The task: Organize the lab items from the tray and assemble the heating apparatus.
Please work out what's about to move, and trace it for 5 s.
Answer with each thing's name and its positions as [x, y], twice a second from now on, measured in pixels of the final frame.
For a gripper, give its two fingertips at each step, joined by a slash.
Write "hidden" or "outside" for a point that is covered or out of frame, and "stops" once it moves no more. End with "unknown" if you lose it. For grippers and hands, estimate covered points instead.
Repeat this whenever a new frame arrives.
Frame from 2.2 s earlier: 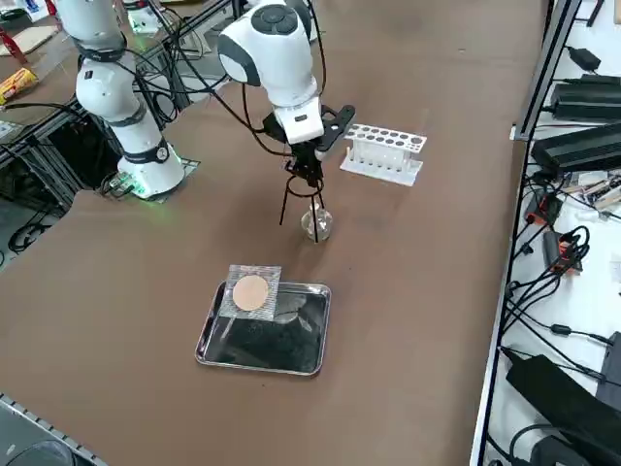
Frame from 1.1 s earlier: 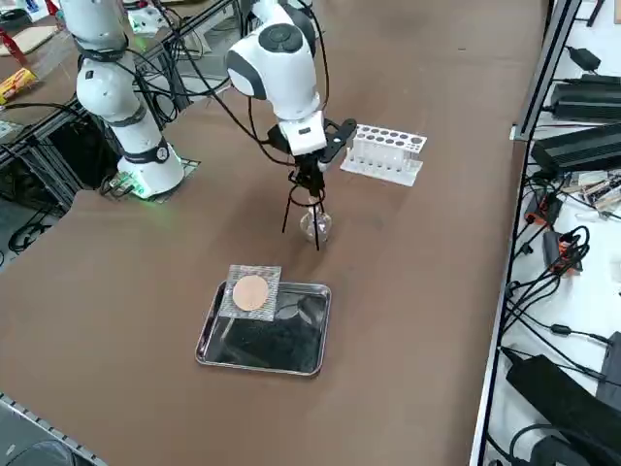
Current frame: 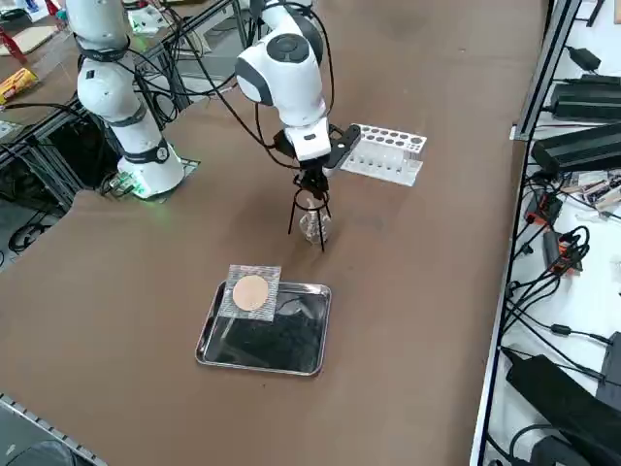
gripper: [321, 195]/[323, 192] [321, 198]/[323, 195] [317, 204]/[325, 192] [314, 205]/[332, 179] [315, 190]/[334, 162] [281, 220]/[298, 192] [245, 270]/[254, 238] [241, 282]/[246, 252] [245, 279]/[246, 251] [247, 278]/[252, 252] [243, 281]/[251, 256]

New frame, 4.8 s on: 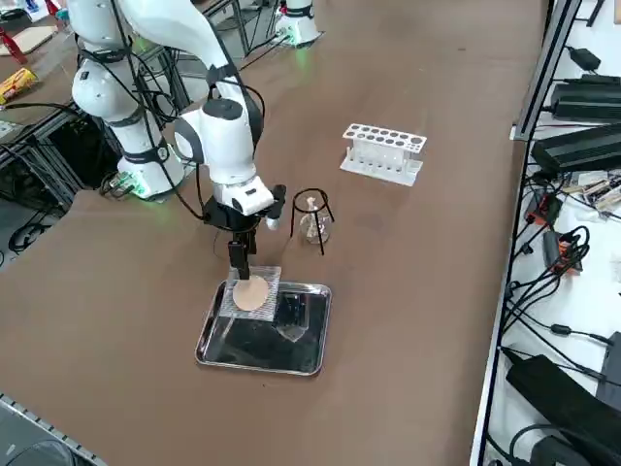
wire gauze with beige centre: [250, 292] [250, 293] [250, 294] [251, 295] [253, 297] [255, 299] [260, 299] [265, 297] [271, 287] [277, 277] [291, 253]
gripper: [245, 278]/[252, 253] [240, 285]/[249, 261] [241, 292]/[249, 270] [244, 292]/[250, 276] [246, 291]/[251, 278] [248, 290]/[252, 281] [252, 287]/[254, 283] [258, 281]/[259, 279] [263, 277]/[263, 276] [258, 273]/[258, 272] [282, 227]/[282, 226]

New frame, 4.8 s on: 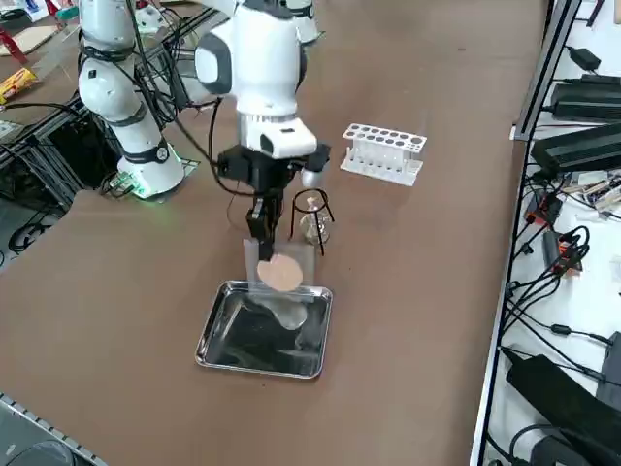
wire gauze with beige centre: [279, 272] [303, 233] [327, 195] [336, 173] [332, 167] [328, 161] [319, 171] [315, 181] [311, 187] [308, 192] [306, 195]
gripper: [267, 255]/[267, 255] [302, 193]/[302, 193] [327, 152]/[327, 152] [330, 153]/[330, 153] [331, 138]/[331, 139] [324, 144]/[324, 145] [316, 154]/[316, 155] [310, 167]/[310, 167] [307, 171]/[307, 171] [303, 177]/[303, 177] [302, 180]/[302, 181]

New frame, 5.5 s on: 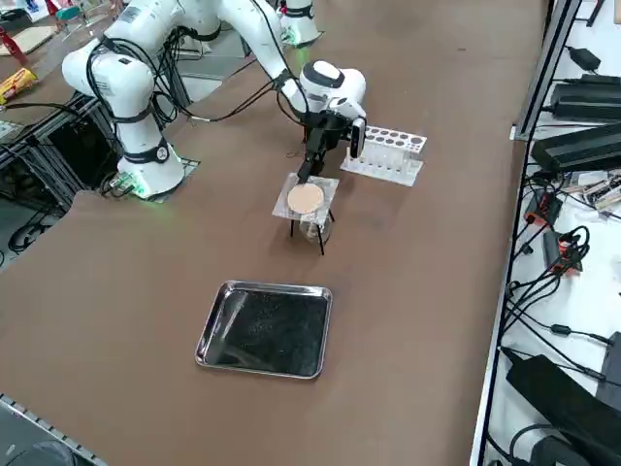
gripper: [301, 179]/[302, 186] [303, 173]/[304, 190] [305, 169]/[307, 191] [309, 163]/[309, 183] [307, 144]/[308, 161] [304, 116]/[313, 127] [306, 113]/[321, 117] [310, 129]/[329, 127] [307, 133]/[329, 125] [304, 129]/[329, 116] [305, 134]/[331, 112]

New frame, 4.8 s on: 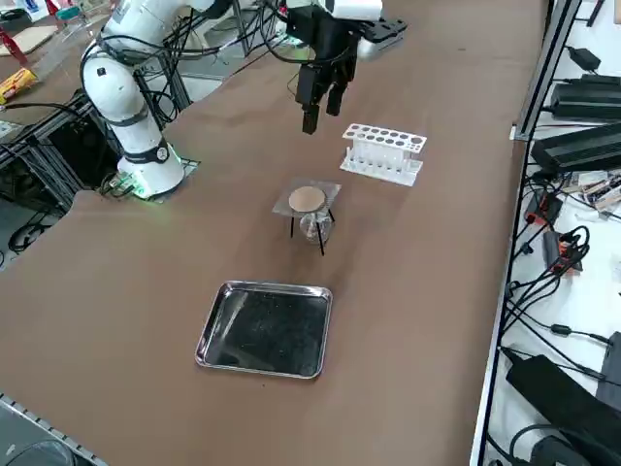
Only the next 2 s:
gripper: [308, 132]/[333, 115] [301, 130]/[326, 103] [295, 95]/[316, 65] [294, 48]/[314, 25] [262, 46]/[284, 26]

